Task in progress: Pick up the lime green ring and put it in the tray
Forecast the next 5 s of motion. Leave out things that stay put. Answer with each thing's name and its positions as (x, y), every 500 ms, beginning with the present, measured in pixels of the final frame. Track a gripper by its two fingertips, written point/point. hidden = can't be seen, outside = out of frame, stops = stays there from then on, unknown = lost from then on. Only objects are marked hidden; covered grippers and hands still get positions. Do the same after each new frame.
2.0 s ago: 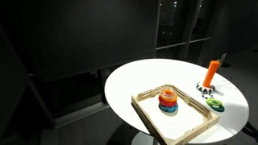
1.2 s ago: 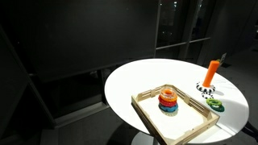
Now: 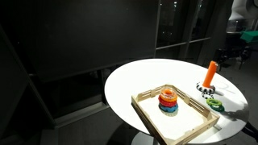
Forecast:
lime green ring: (214, 103) (214, 103) (214, 103) (214, 103) (214, 103) (214, 103) (214, 103) (215, 103) (213, 101) (208, 95) (203, 92)
gripper: (238, 70)/(220, 71) (236, 70)/(218, 72) (234, 80)/(216, 82) (234, 94)/(216, 96) (229, 100)/(212, 101) (225, 102)/(209, 103) (223, 103)/(207, 104) (222, 104)/(208, 105) (221, 103)/(208, 104) (214, 99)/(202, 98) (208, 95)/(196, 93)

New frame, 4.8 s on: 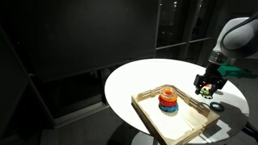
lime green ring: (204, 92) (202, 91) (201, 91) (197, 91) (189, 95) (182, 102) (177, 110) (173, 114) (171, 116) (169, 117) (169, 118)
gripper: (210, 96)/(197, 95) (206, 93)/(194, 92) (205, 94)/(193, 93) (202, 93)/(191, 94) (193, 97)/(183, 99) (185, 104)/(175, 107) (180, 110)/(171, 114) (179, 115)/(170, 120) (178, 115)/(169, 120) (177, 109)/(166, 114) (183, 103)/(172, 108)

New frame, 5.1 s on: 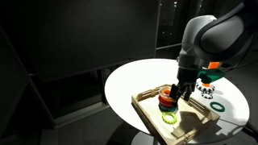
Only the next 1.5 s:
gripper: (186, 101)/(175, 106) (198, 87)/(186, 93) (206, 72)/(192, 77) (216, 61)/(200, 65)

